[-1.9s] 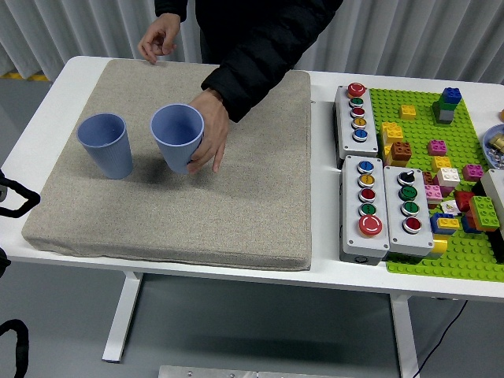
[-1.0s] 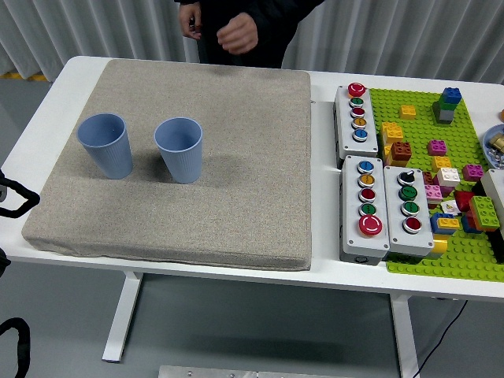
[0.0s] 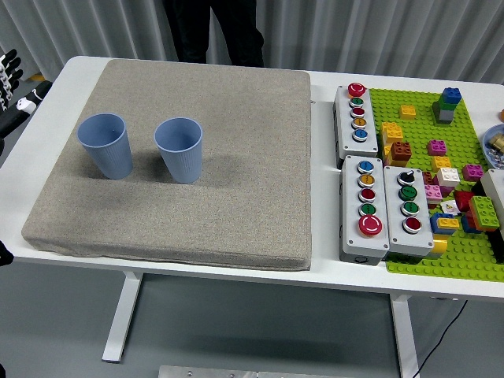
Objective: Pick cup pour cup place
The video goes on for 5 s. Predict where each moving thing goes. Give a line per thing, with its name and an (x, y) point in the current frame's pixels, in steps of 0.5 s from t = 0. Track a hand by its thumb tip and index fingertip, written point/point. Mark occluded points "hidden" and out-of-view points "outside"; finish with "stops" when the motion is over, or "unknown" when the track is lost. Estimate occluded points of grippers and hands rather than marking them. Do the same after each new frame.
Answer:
white and black robot hand: (49, 83)/(14, 52) (65, 124)/(36, 98) (74, 142)/(48, 118) (85, 148)/(53, 118) (97, 162)/(59, 119) (105, 158)/(72, 124) (115, 160)/(80, 126) (119, 158)/(85, 130) (122, 161)/(90, 135) (127, 158)/(93, 134) (131, 156)/(96, 132)

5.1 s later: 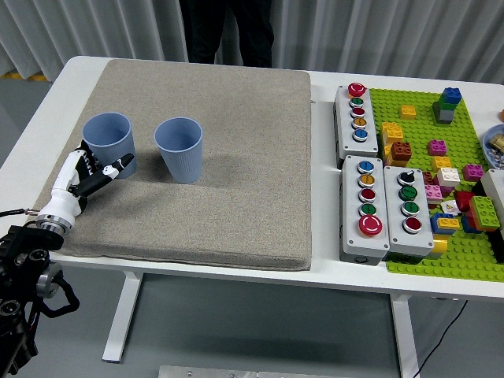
blue plastic cup: (110, 145) (110, 145) (110, 145) (112, 144) (110, 144) (110, 144) (110, 144) (110, 144) (110, 145) (107, 142) (98, 128)
white and black robot hand: (132, 155)/(97, 132) (134, 154)/(98, 132) (133, 151)/(98, 130) (135, 149)/(101, 129) (133, 147)/(95, 128) (131, 148)/(91, 127) (132, 149)/(97, 129) (133, 147)/(96, 127) (131, 145)/(96, 127) (128, 141)/(92, 124) (121, 129)/(84, 110)

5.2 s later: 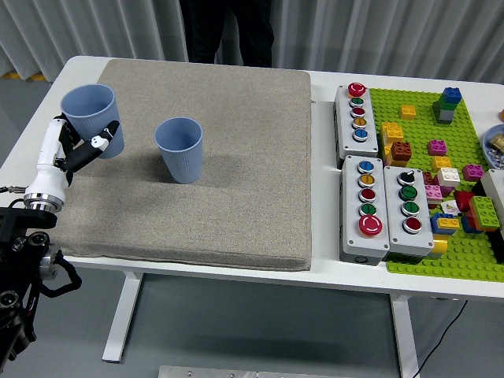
blue plastic cup: (94, 120) (93, 103) (108, 106) (117, 109) (128, 113) (131, 112) (133, 110) (134, 107) (135, 108) (136, 111) (139, 112)
white and black robot hand: (117, 123)/(80, 102) (120, 113)/(76, 84) (133, 120)/(91, 80) (140, 128)/(103, 81) (150, 135)/(120, 84) (151, 136)/(124, 84) (152, 134)/(129, 81) (152, 132)/(135, 78) (151, 134)/(141, 78) (151, 137)/(143, 82) (151, 138)/(147, 83)

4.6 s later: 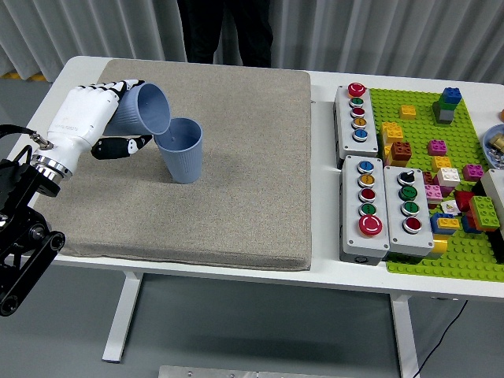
blue plastic cup: (136, 111) (139, 112) (141, 115) (142, 116) (143, 116) (143, 112) (142, 108) (141, 106) (140, 107) (139, 104) (142, 101)
white and black robot hand: (151, 137)/(143, 82) (151, 138)/(148, 83) (152, 139)/(151, 87) (153, 141)/(154, 89) (154, 140)/(155, 88) (153, 138)/(155, 85) (151, 134)/(155, 81) (150, 132)/(155, 79) (149, 132)/(154, 80) (148, 130)/(153, 78) (151, 127)/(156, 75)

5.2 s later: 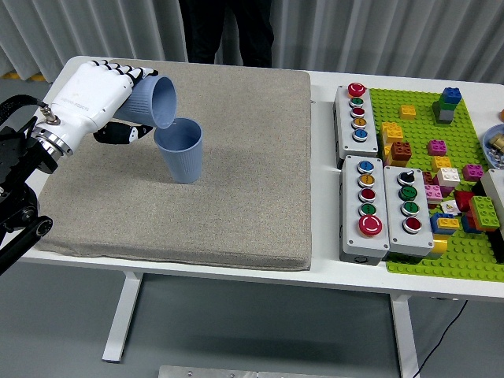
blue plastic cup: (143, 100) (143, 106) (143, 108) (143, 108) (141, 107) (142, 106) (143, 107) (140, 105) (135, 96) (114, 75) (104, 107)
white and black robot hand: (152, 126)/(157, 73) (151, 132)/(157, 80) (150, 134)/(157, 83) (149, 133)/(156, 82) (148, 132)/(155, 81) (149, 132)/(157, 80) (149, 133)/(157, 82) (147, 130)/(154, 79) (143, 120)/(146, 68) (137, 98)/(106, 46) (128, 112)/(89, 84)

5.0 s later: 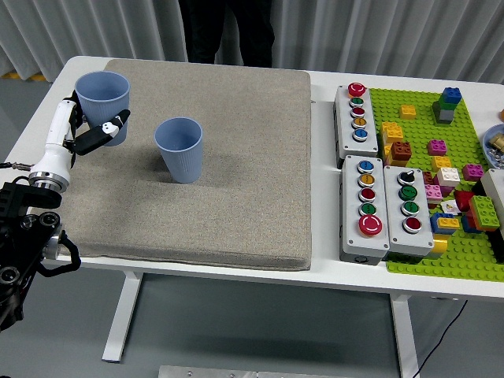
blue plastic cup: (104, 107) (98, 125) (110, 142) (112, 146) (121, 146) (118, 150) stops
white and black robot hand: (128, 112)/(89, 84) (122, 126)/(83, 108) (133, 141)/(95, 123) (135, 146)/(98, 128) (143, 150)/(107, 128) (145, 154)/(103, 132) (144, 154)/(103, 131) (139, 155)/(99, 127) (131, 158)/(96, 120) (105, 167)/(68, 128) (43, 44)/(10, 21)
human hand on the left: outside outside outside (251, 2)/(254, 6) (277, 8)/(283, 17) (287, 15)/(294, 25) (282, 19)/(288, 30) (280, 21)/(286, 31) (280, 20)/(287, 30) (282, 19)/(288, 30) (287, 17)/(293, 28)
human hand on the right: outside outside outside (235, 2)/(230, 12) (262, 4)/(254, 22) (269, 6)/(258, 32) (263, 7)/(252, 36) (261, 8)/(249, 38) (262, 7)/(249, 38) (265, 6)/(250, 38) (269, 6)/(256, 36)

